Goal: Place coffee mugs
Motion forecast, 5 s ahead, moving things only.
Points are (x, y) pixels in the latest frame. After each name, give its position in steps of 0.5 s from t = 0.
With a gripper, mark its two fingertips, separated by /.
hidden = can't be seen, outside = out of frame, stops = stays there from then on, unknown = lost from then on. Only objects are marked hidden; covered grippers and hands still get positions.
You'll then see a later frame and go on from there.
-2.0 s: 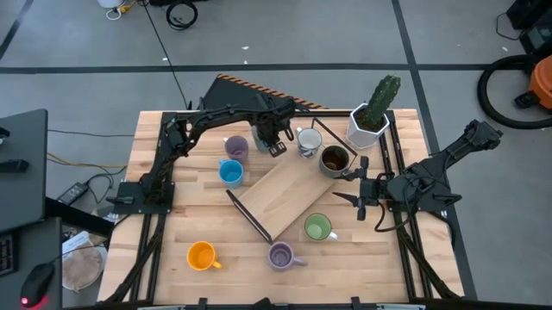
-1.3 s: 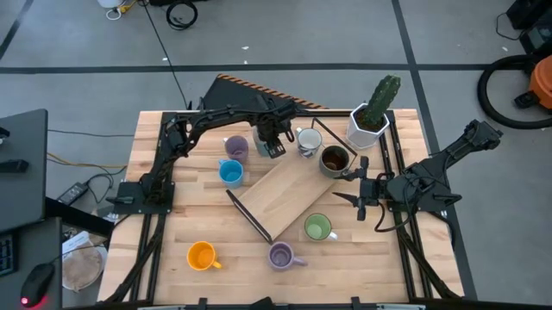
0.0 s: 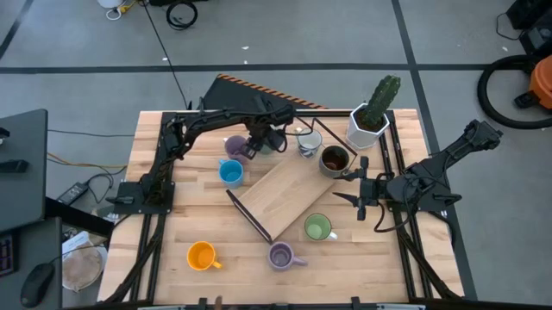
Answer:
grey-blue mug with white interior: (264, 140) (264, 140) (264, 140) (264, 140) (264, 140) (264, 140) (267, 138) (273, 143) (278, 158) (286, 174) (287, 164)
robot's left gripper: (262, 139)/(258, 145) (260, 138)/(255, 143) (259, 137)/(255, 142) (259, 140)/(258, 141) (261, 143)/(260, 145) (262, 142)/(262, 144) (262, 143)/(262, 144) (270, 141)/(271, 142) (280, 160)/(281, 161) (284, 174)/(285, 175) (282, 167)/(282, 169)

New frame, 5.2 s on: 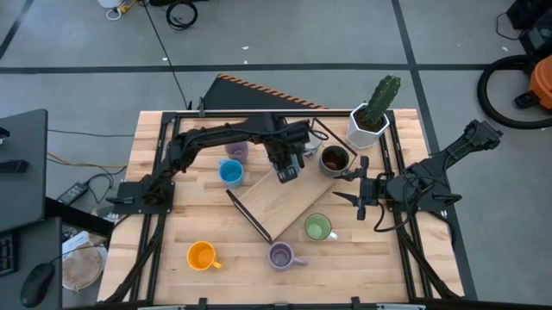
robot's left gripper: (284, 166)/(285, 167) (288, 164)/(289, 166) (290, 164)/(291, 166) (295, 164)/(296, 171) (292, 146)/(293, 153) (301, 138)/(301, 145) (298, 145)/(297, 152) (277, 139)/(278, 146) (273, 137)/(274, 144) (268, 123)/(269, 130) (266, 121)/(268, 128)
robot's right gripper: (332, 192)/(334, 178) (332, 192)/(334, 178) (332, 192)/(334, 178) (333, 192)/(334, 178) (333, 192)/(334, 178) (333, 192)/(334, 179) (332, 189)/(333, 175) (338, 178)/(339, 163) (324, 163)/(326, 151) (305, 158)/(308, 147) (295, 168)/(297, 153)

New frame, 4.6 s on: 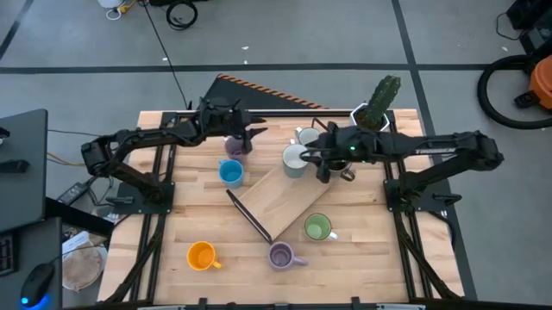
robot's left gripper: (266, 121)/(268, 128) (267, 123)/(269, 130) (271, 126)/(273, 134) (276, 120)/(278, 128) (281, 133)/(282, 141) (282, 138)/(283, 146) (283, 141)/(284, 150) (279, 137)/(280, 145) (283, 132)/(285, 140) (285, 140)/(287, 149) (284, 138)/(285, 146)
robot's right gripper: (302, 157)/(305, 146) (295, 172)/(297, 155) (297, 178)/(298, 159) (306, 171)/(306, 154) (311, 161)/(309, 144) (310, 155)/(308, 138) (309, 148)/(308, 132) (308, 155)/(307, 138) (309, 167)/(308, 149) (310, 162)/(309, 146) (310, 157)/(309, 141)

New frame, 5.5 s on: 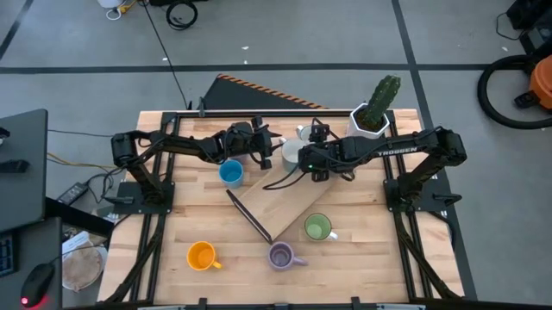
purple mug with white handle: (236, 149) (236, 149) hidden hidden (236, 149) (236, 149) (235, 151) (241, 149) (250, 157) (260, 172) (267, 178)
robot's left gripper: (283, 136)/(284, 145) (272, 133)/(273, 141) (250, 144)/(252, 151) (244, 144)/(248, 150) (241, 147)/(244, 153) (235, 150)/(239, 156) (236, 155)/(237, 157) (241, 148)/(242, 149) (256, 158)/(257, 160) (268, 176)/(268, 177) (274, 188)/(274, 189)
robot's right gripper: (310, 156)/(310, 139) (314, 156)/(316, 139) (320, 155)/(325, 138) (321, 165)/(325, 147) (321, 172)/(323, 154) (320, 174)/(322, 156) (320, 175)/(322, 156) (321, 176)/(323, 157) (321, 179)/(324, 160) (320, 179)/(323, 161) (324, 184)/(326, 165)

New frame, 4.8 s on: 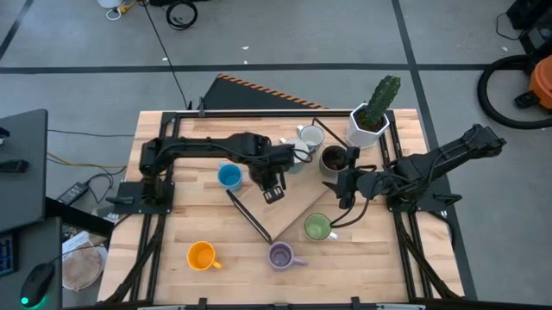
robot's left gripper: (271, 186)/(271, 187) (276, 186)/(276, 187) (277, 183)/(278, 185) (277, 180)/(277, 181) (278, 182)/(279, 183) (279, 180)/(280, 182) (277, 182)/(278, 183) (279, 179)/(281, 183) (280, 178)/(283, 182) (282, 177)/(284, 182) (280, 173)/(282, 178)
robot's right gripper: (323, 182)/(325, 163) (326, 186)/(328, 167) (328, 189)/(329, 170) stops

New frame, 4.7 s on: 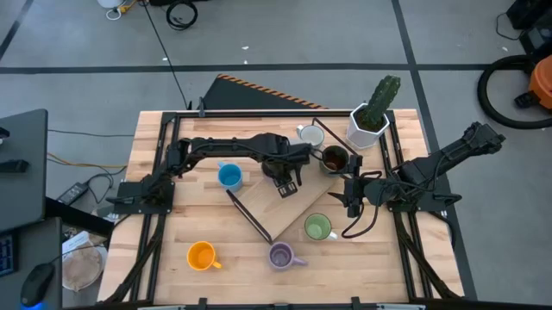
green mug: (319, 227) (319, 227) (319, 227) (319, 227) (319, 227) (319, 227) (319, 227) (319, 227) (320, 218) (321, 200) (318, 186)
robot's left gripper: (281, 176)/(284, 181) (277, 171)/(278, 177) (286, 167)/(286, 173) (281, 162)/(281, 166) (267, 142)/(268, 146) (263, 119)/(264, 123) (265, 129)/(266, 133) (262, 144)/(263, 148) (261, 153)/(262, 157) (262, 156)/(262, 160) (259, 159)/(259, 163)
robot's right gripper: (328, 193)/(329, 174) (329, 196)/(329, 177) (330, 204)/(329, 185) (329, 213)/(327, 194) (332, 219)/(332, 202) (337, 234)/(340, 221) (333, 242)/(337, 229) (329, 238)/(332, 230) (333, 233)/(335, 230) (329, 212)/(331, 209) (324, 195)/(327, 192)

